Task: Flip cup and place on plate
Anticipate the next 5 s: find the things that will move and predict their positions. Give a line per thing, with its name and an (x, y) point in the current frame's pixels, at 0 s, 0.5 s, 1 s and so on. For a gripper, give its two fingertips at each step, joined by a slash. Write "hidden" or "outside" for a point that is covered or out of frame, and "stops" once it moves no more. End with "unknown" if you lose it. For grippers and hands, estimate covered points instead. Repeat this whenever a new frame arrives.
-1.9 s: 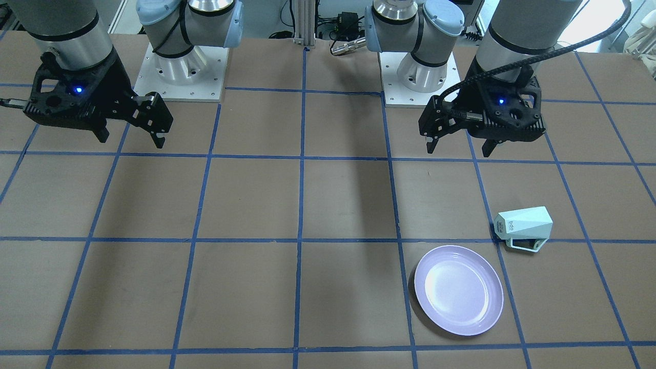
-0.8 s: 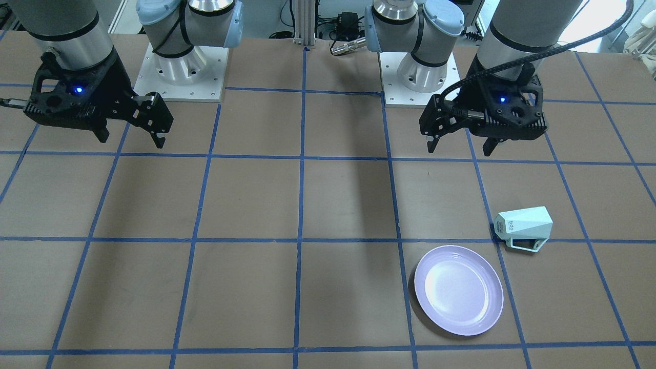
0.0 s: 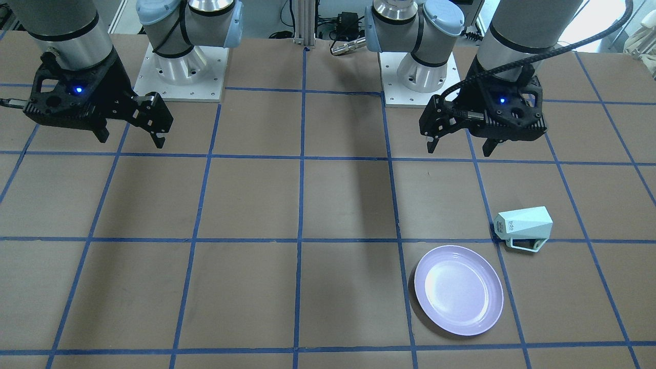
robot's left gripper: (483, 154)/(432, 150) (483, 154)/(432, 150) (491, 154)/(440, 151) (518, 154)/(468, 152) (558, 150)/(512, 154) (597, 159)/(551, 160) (621, 167)/(580, 166) (630, 179)/(596, 176) (606, 204)/(579, 198) (588, 219)/(565, 210) (582, 223)/(567, 214)

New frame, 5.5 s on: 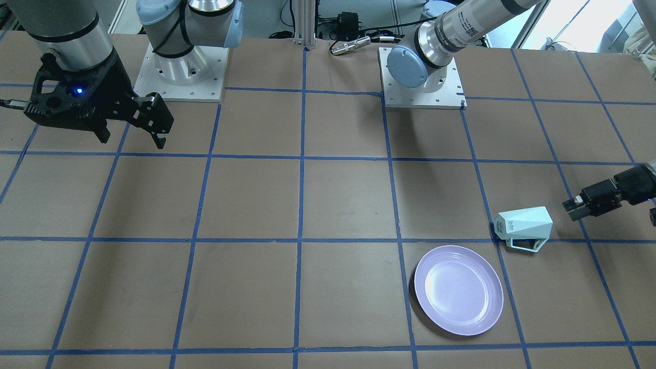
robot's left gripper: (570, 217)/(563, 208) (560, 220)/(558, 209) (551, 221)/(550, 208) (544, 223)/(545, 209) (539, 226)/(542, 212) (533, 223)/(538, 209) (527, 222)/(532, 208) (526, 222)/(529, 213) (525, 220)/(526, 217) stops

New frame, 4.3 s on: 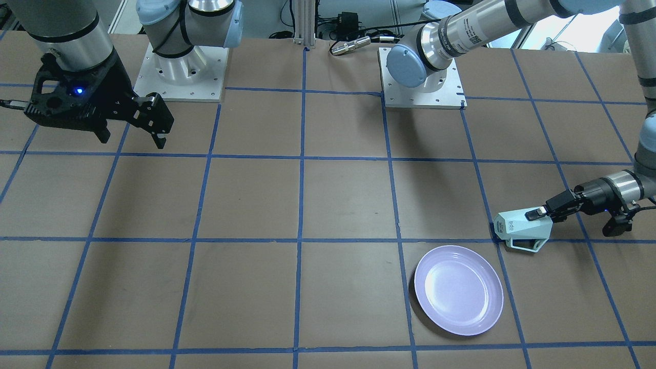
mint green faceted cup: (524, 227) (528, 225) (532, 224) (536, 223) (540, 227) (543, 232) (536, 245) (524, 263) (510, 270) (495, 274) (481, 279)
robot's left gripper: (525, 220)/(526, 217) (527, 219)/(528, 217) (531, 217)/(532, 216) (535, 216)/(535, 215) (534, 218)/(533, 217) (532, 220)/(530, 219) (534, 237)/(531, 235) (514, 253)/(510, 251) (486, 257)/(482, 255) (474, 264)/(470, 262) (462, 268)/(459, 266)

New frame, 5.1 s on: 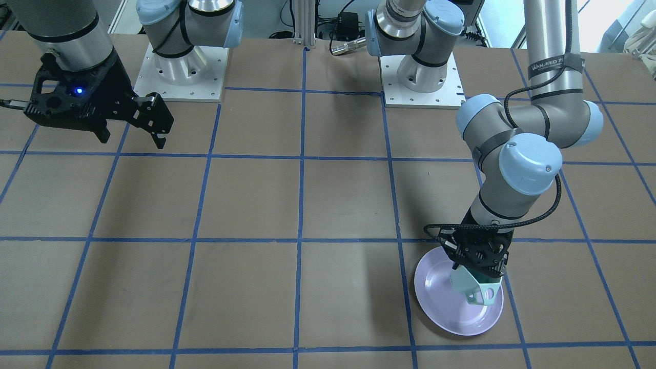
robot's left gripper: (461, 268)/(457, 267) (456, 271)/(452, 270) (453, 275)/(449, 273) (455, 275)/(443, 270) (470, 278)/(432, 261) (474, 276)/(435, 259) (482, 261)/(440, 244) (496, 239)/(450, 222) (510, 214)/(459, 203) (512, 191)/(460, 187) (492, 173)/(439, 168)

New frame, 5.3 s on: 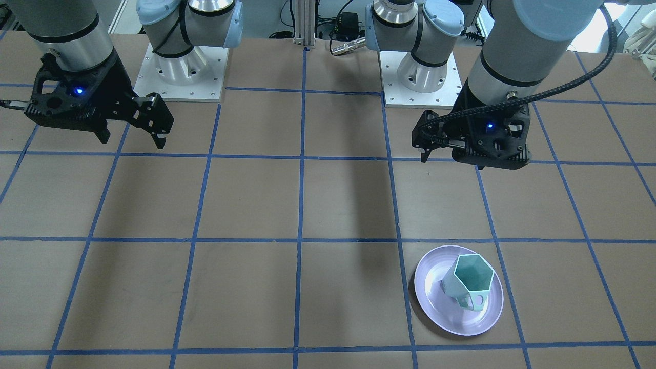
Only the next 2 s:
robot's left gripper: (478, 165)/(427, 159) (477, 153)/(425, 147) (485, 145)/(434, 141) (494, 145)/(443, 143) (493, 146)/(443, 145)

